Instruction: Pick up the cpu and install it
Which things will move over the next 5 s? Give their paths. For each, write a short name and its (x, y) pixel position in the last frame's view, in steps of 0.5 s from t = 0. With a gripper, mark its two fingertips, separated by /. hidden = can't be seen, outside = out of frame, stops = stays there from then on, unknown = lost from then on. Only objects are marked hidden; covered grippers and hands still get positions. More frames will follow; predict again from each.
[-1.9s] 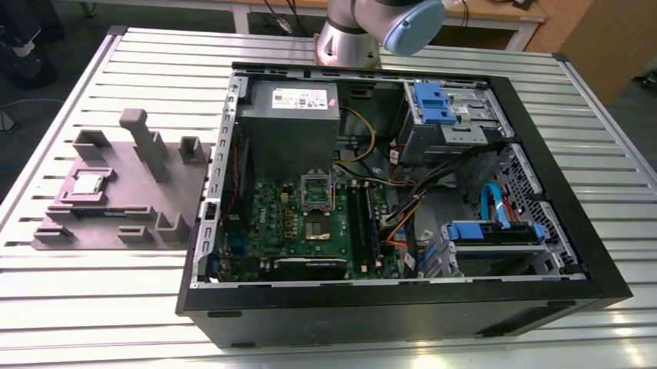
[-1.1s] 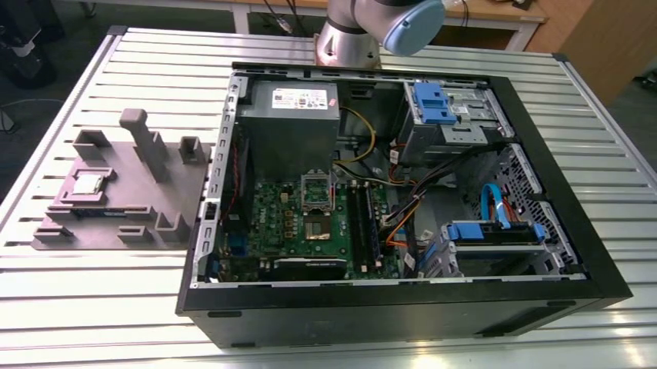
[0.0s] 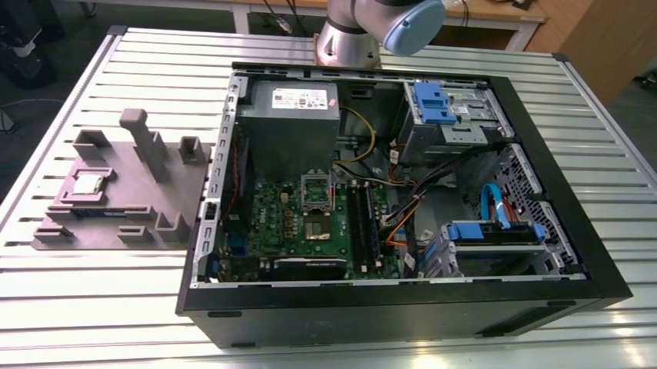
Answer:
gripper: (36, 79)/outside (36, 79)/outside (39, 83)/outside (43, 90)/outside (46, 94)/outside (47, 94)/outside (48, 96)/outside (49, 97)/outside stops

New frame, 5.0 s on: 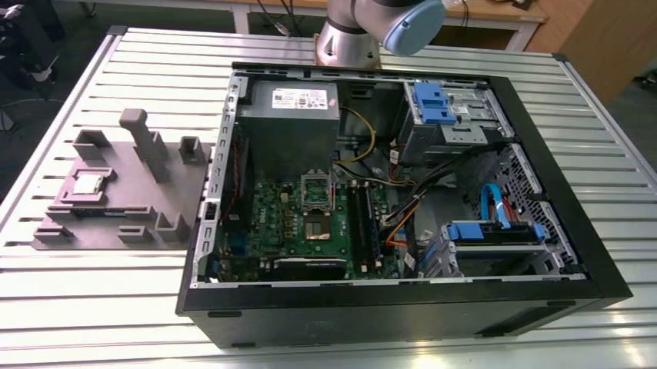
gripper: (51, 100)/outside (51, 101)/outside (55, 105)/outside (59, 108)/outside (61, 111)/outside (61, 112)/(1, 111) (61, 112)/(1, 111) (63, 116)/(2, 115) (68, 122)/(9, 121) (74, 127)/(16, 126) (78, 132)/(20, 132)

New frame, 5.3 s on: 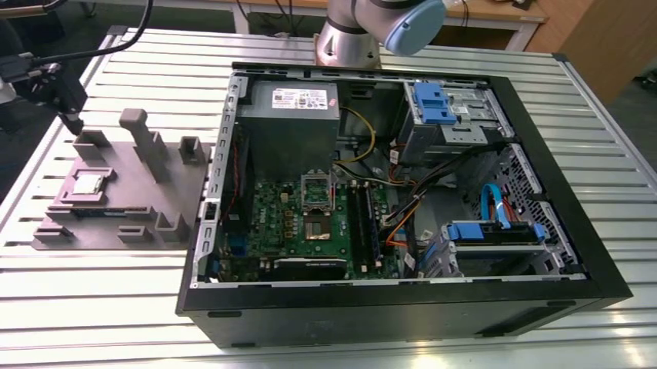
gripper: (80, 135)/(23, 134) (83, 138)/(27, 138) (85, 141)/(29, 141) (86, 146)/(31, 146) (87, 148)/(33, 148) (87, 149)/(33, 148) (87, 149)/(33, 148) (88, 149)/(33, 148) (89, 151)/(35, 149) (94, 154)/(41, 152) (97, 158)/(45, 156)

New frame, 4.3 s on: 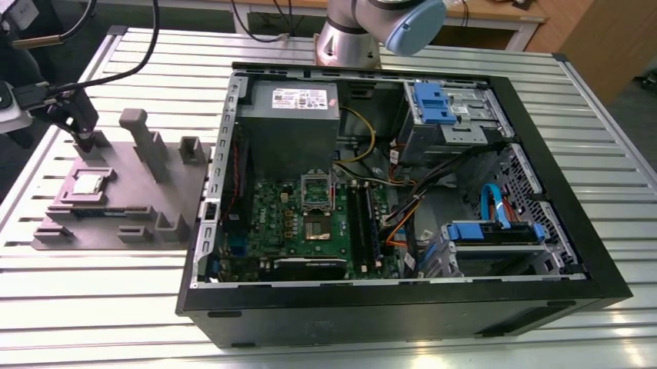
gripper: (92, 152)/(39, 151) (96, 156)/(44, 155) (97, 158)/(45, 157) (98, 159)/(46, 158) (98, 159)/(46, 158) (98, 160)/(47, 159) (100, 166)/(49, 165) (103, 170)/(53, 169) (106, 173)/(56, 173) (109, 177)/(59, 177) (111, 180)/(63, 180)

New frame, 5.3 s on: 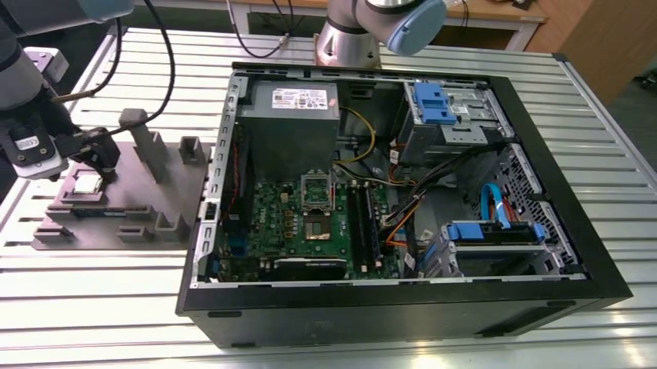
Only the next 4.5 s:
gripper: (113, 182)/(65, 182) (115, 185)/(67, 185) (116, 187)/(69, 186) (117, 187)/(70, 187) (117, 187)/(71, 187) (117, 187)/(71, 187) (117, 188)/(76, 188) stops

